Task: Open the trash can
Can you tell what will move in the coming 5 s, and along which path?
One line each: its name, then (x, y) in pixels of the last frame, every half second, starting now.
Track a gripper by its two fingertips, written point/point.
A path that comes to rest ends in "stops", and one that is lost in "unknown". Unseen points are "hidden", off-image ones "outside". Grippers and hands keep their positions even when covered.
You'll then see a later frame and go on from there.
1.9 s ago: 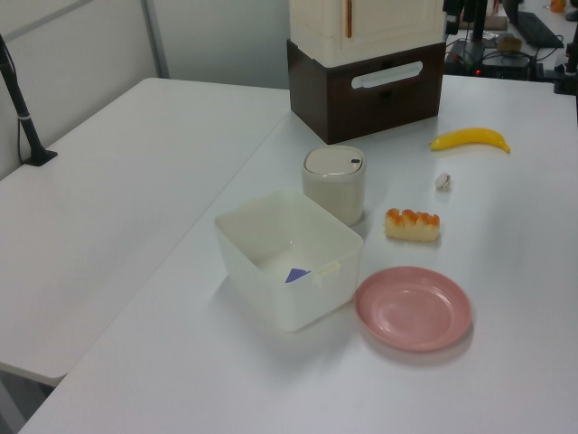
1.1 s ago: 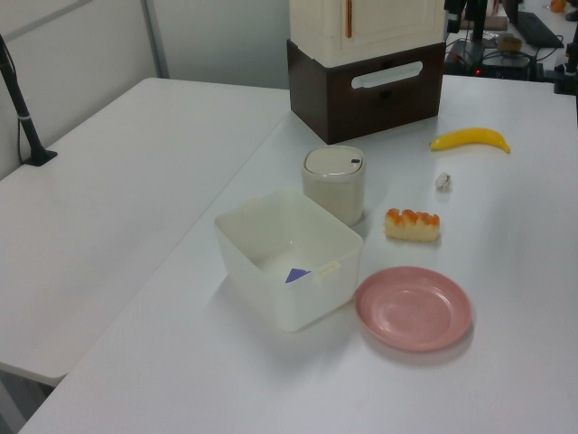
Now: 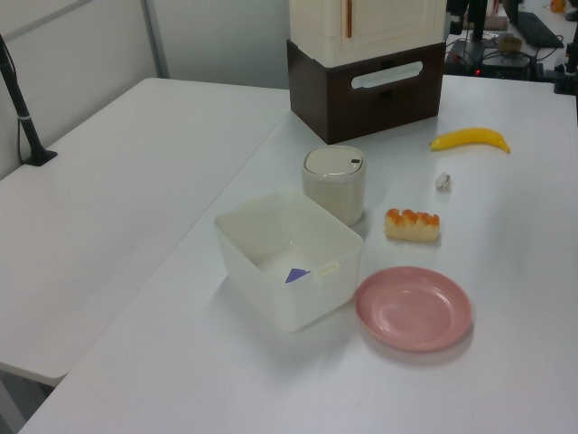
gripper: (473, 21)/(456, 33) (472, 20)/(459, 33) (472, 24)/(457, 37) (467, 21)/(446, 34) (459, 23)/(438, 34) (438, 39)/(436, 41) (412, 60)/(412, 60) (377, 84)/(376, 84) (349, 115)/(349, 115) (338, 132)/(338, 132) (343, 164)/(343, 165)

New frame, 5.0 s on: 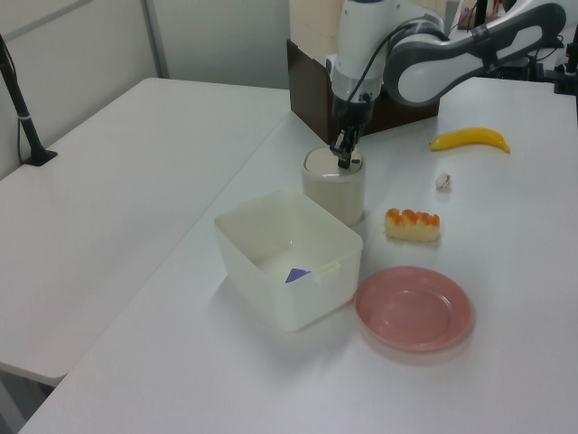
gripper: (343, 163)/(342, 163) (345, 166)/(345, 166) (348, 164)/(348, 164) (350, 145)/(350, 145) (358, 110)/(358, 110) (358, 138)/(358, 138) (355, 150)/(355, 150) (353, 156)/(353, 156) stops

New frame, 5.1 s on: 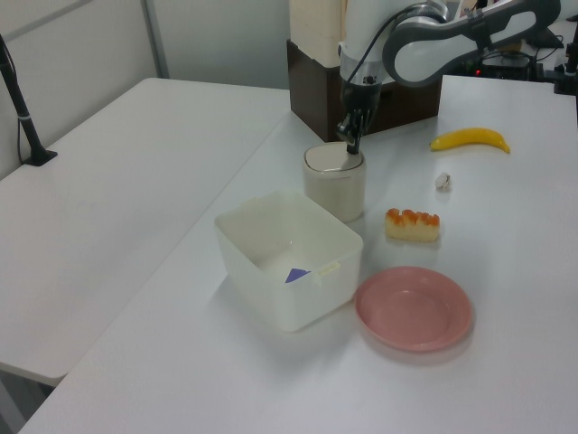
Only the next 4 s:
gripper: (353, 151)/(352, 152) (351, 135)/(351, 135) (368, 82)/(368, 83) (406, 54)/(406, 54) (444, 36)/(444, 36) (454, 32)/(446, 38) (460, 23)/(440, 35) (459, 16)/(438, 27) (467, 9)/(441, 18)

